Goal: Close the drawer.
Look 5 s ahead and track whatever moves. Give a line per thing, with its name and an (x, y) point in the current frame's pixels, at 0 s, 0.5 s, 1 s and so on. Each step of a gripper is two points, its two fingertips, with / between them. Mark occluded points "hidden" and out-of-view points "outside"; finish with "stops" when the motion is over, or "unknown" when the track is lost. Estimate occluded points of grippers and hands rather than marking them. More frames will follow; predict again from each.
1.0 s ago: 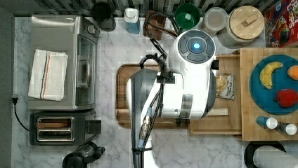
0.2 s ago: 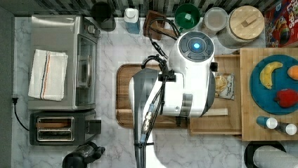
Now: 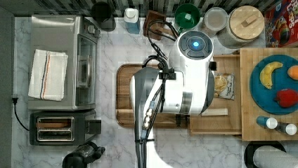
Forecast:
wooden drawer with black handle: (214, 94) (214, 94) (214, 94) (214, 94) (214, 94) (214, 94) (215, 94) (226, 94) (237, 94) (258, 94) (263, 94)
bag of chips: (215, 85) (215, 85) (215, 85) (215, 85) (215, 85) (215, 85) (215, 85) (226, 85) (237, 85) hidden hidden
small pale wooden block: (215, 112) (215, 112) (215, 112) (215, 112) (215, 112) (215, 112) (216, 112) (227, 112) (237, 112) hidden hidden
gripper: (178, 86)/(168, 77) (182, 83)/(160, 75) (172, 88)/(154, 84) (157, 90)/(152, 89) (159, 92)/(155, 92) (168, 100)/(164, 100) (176, 101)/(172, 101) (182, 99)/(179, 100) (200, 97)/(196, 98) (222, 97)/(218, 97) (225, 96)/(221, 97)

